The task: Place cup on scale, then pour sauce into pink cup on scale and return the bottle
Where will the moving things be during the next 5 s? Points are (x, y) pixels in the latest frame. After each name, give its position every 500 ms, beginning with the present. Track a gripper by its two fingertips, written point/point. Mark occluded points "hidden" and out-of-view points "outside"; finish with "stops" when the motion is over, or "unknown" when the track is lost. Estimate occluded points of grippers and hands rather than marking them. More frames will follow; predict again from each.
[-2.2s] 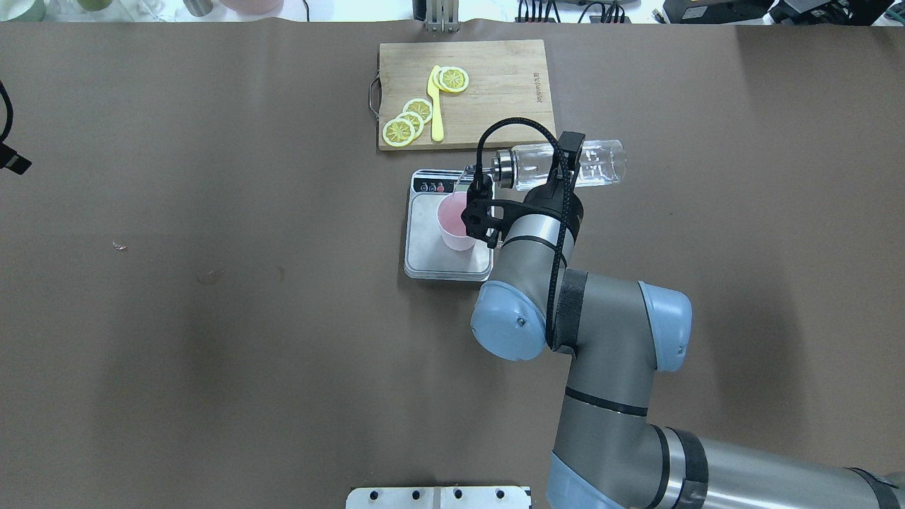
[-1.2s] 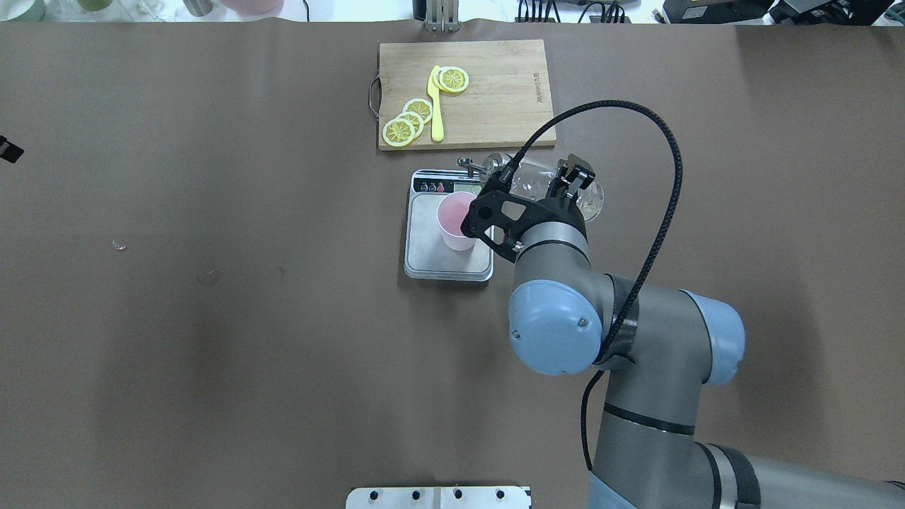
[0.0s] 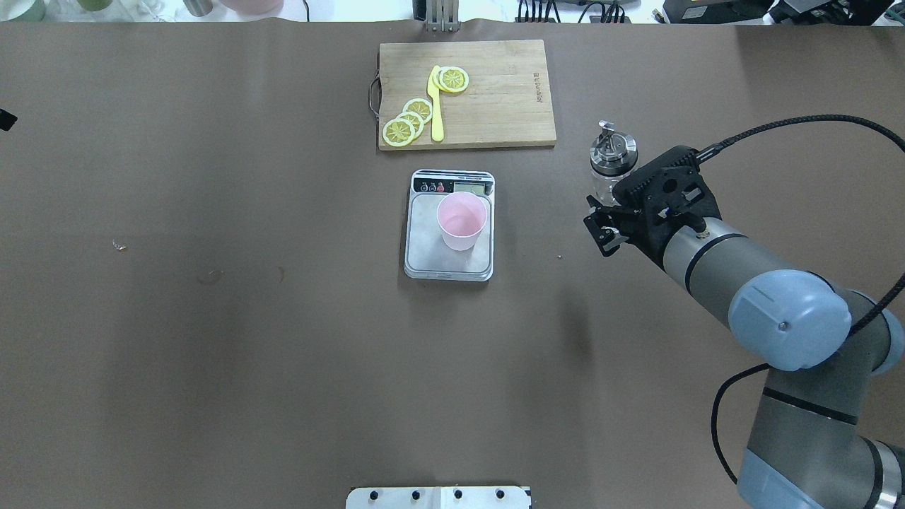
clear glass bottle with metal spout: (612, 174) (653, 179) (687, 186) (703, 198) (708, 201) (714, 206) (717, 210) (712, 215) (709, 219) stops
robot's left gripper: outside/(6, 122) outside/(0, 120) outside stops
robot's right gripper: (592, 201)/(631, 177) (614, 201)/(650, 182) (649, 203)/(683, 185) (663, 211)/(694, 195) (670, 215)/(700, 199) (679, 220)/(710, 204) (680, 223)/(711, 208) (676, 228)/(706, 212) (672, 232)/(702, 216) stops

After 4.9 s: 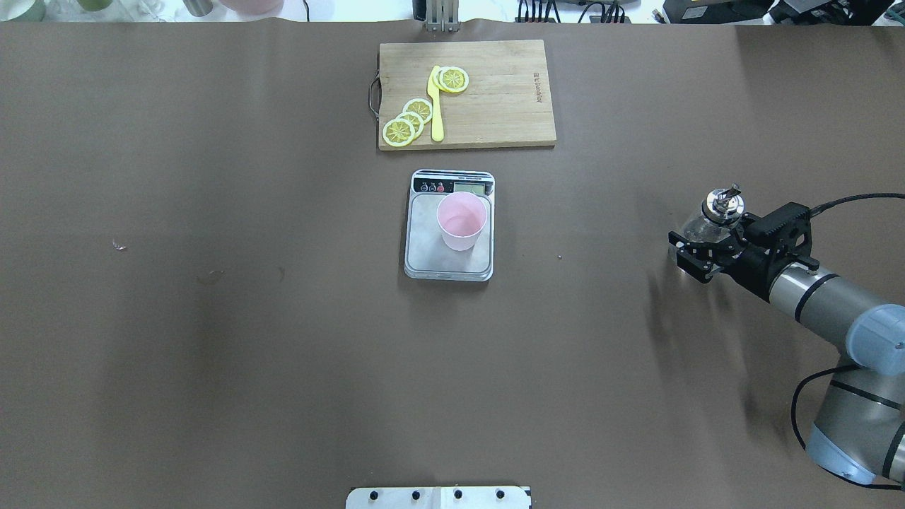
robot's right gripper: (669, 233)/(702, 215) (670, 240)/(712, 216) (689, 246)/(730, 222) (711, 253)/(754, 229) (743, 269)/(786, 244) (801, 268)/(843, 250) (882, 213)/outside outside outside outside outside

